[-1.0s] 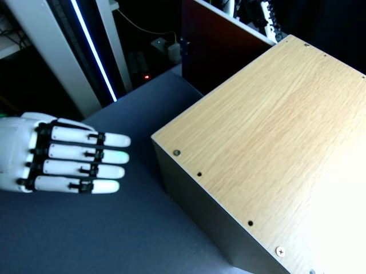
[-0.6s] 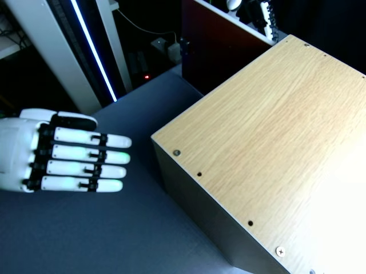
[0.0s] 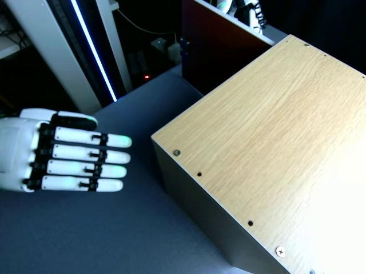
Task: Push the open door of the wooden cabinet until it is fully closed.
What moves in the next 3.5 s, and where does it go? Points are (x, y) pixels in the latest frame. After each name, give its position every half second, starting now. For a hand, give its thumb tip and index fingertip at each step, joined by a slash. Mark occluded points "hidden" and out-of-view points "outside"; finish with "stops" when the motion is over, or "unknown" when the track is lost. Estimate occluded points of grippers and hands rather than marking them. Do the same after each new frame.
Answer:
reddish-brown cabinet door: (221, 61) (206, 75) (199, 101) (202, 107) (205, 112) hidden hidden hidden
right robot hand: (220, 13)/(256, 40) (206, 27)/(238, 54) (197, 34)/(224, 64) (192, 41)/(218, 71) (187, 48)/(212, 78) (191, 50)/(216, 80) (194, 51)/(221, 83) (197, 53)/(224, 84)

